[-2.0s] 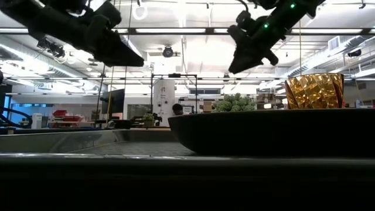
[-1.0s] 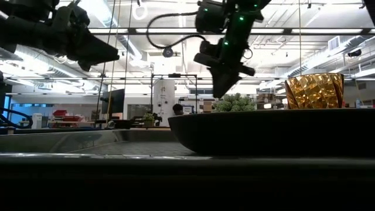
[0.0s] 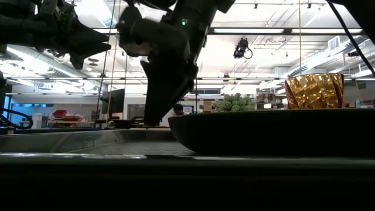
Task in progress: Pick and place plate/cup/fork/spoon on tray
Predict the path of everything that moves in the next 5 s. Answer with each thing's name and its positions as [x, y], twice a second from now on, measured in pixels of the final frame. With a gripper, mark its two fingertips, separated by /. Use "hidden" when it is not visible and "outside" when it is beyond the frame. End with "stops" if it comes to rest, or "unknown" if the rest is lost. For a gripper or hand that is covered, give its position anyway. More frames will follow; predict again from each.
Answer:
dark round plate: [281, 132] [297, 133] [309, 133] stops
robot's left gripper: [111, 46]/[109, 39] [111, 48]/[109, 40] [111, 48]/[109, 40] [110, 52]/[108, 45] [109, 55]/[108, 48] [109, 55]/[108, 49] [109, 58]/[107, 51] [100, 45]/[96, 38] [96, 43]/[91, 35] [94, 48]/[90, 41] [94, 48]/[90, 41]
robot's right gripper: [148, 121]/[151, 122] [185, 129]/[186, 130] [203, 128]/[204, 129] [221, 96]/[224, 95] [262, 104]/[263, 104] [284, 115]/[291, 114] [285, 131]/[296, 130] [289, 135]/[300, 135] [290, 139]/[301, 138] [286, 140]/[294, 139] [288, 140]/[289, 139]

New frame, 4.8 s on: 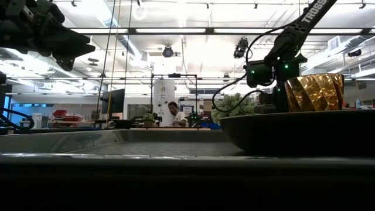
fork with brown handle: hidden hidden hidden [246, 107] [208, 93] [178, 82] [175, 77] [191, 82] [180, 94] [174, 105] [191, 109]
robot's right gripper: [287, 140]/[290, 139] [288, 137]/[289, 137] [284, 131]/[285, 131] [244, 98]/[245, 99] [201, 83]/[202, 84] [164, 76]/[165, 77] [166, 73]/[168, 74] [181, 74]/[183, 75] [168, 79]/[170, 80] [159, 95]/[162, 97] [177, 103]/[180, 105]

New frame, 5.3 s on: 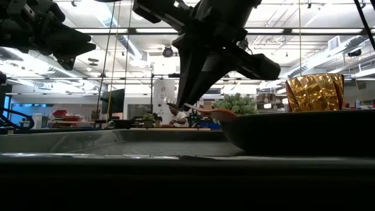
dark round plate: [309, 133] [309, 133] [309, 133] [309, 133] [309, 133] [309, 133] [311, 133] [316, 133] [321, 134] stops
fork with brown handle: [204, 111] [226, 107] [233, 103] [240, 99] [243, 97] [239, 98] [237, 101] [239, 105] [240, 108] [232, 116] [203, 148]
robot's right gripper: [181, 105]/[184, 106] [192, 108]/[195, 109] [196, 109]/[199, 110] [199, 109]/[203, 110] [206, 112]/[209, 113] [180, 103]/[183, 104] [214, 115]/[217, 116] [216, 115]/[220, 116] [208, 115]/[212, 116] [203, 113]/[212, 116] [190, 106]/[202, 111]

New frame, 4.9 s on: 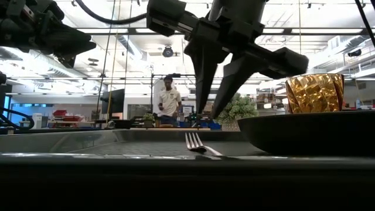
robot's right gripper: [199, 111]/[211, 115] [195, 98]/[201, 100] [225, 70]/[227, 70] [246, 59]/[247, 59] [266, 50]/[267, 51] [278, 60]/[282, 61] [276, 76]/[282, 77] [259, 117]/[268, 116] [253, 135]/[264, 133] [256, 140]/[266, 139] [259, 140]/[263, 140]

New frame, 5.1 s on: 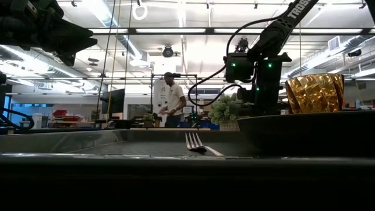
spoon with wooden handle: hidden hidden [279, 104] [219, 69] [187, 62] [174, 64] [169, 69] [170, 76] [175, 90] [156, 73] [121, 37]
robot's right gripper: [259, 140]/[264, 140] [267, 132]/[272, 131] [270, 104]/[274, 104] [215, 67]/[218, 71] [181, 58]/[184, 63] [160, 61]/[166, 66] [152, 76]/[160, 81] [155, 75]/[164, 80] [158, 93]/[167, 97] [155, 101]/[164, 107] [119, 53]/[128, 61]

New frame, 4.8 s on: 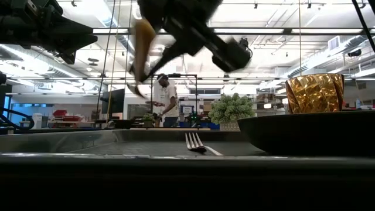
spoon with wooden handle: [141, 57] [144, 53] [170, 86] [174, 99] [170, 96] [167, 97] [166, 115] [164, 132] [163, 144] stops
robot's left gripper: [97, 38]/[93, 31] [97, 40]/[93, 33] [97, 40]/[93, 33] [97, 40]/[93, 33] [97, 40]/[93, 33] [97, 40]/[93, 33] [97, 41]/[93, 33] [97, 40]/[93, 33] [95, 38]/[90, 30] [93, 31]/[88, 22] [93, 33]/[88, 23]
robot's right gripper: [134, 72]/[143, 79] [137, 63]/[147, 70] [155, 94]/[165, 100] [165, 111]/[175, 117] [168, 114]/[179, 120] [154, 109]/[165, 116] [154, 109]/[167, 117] [145, 103]/[165, 115] [161, 96]/[177, 105] [192, 42]/[196, 45] [224, 54]/[224, 54]

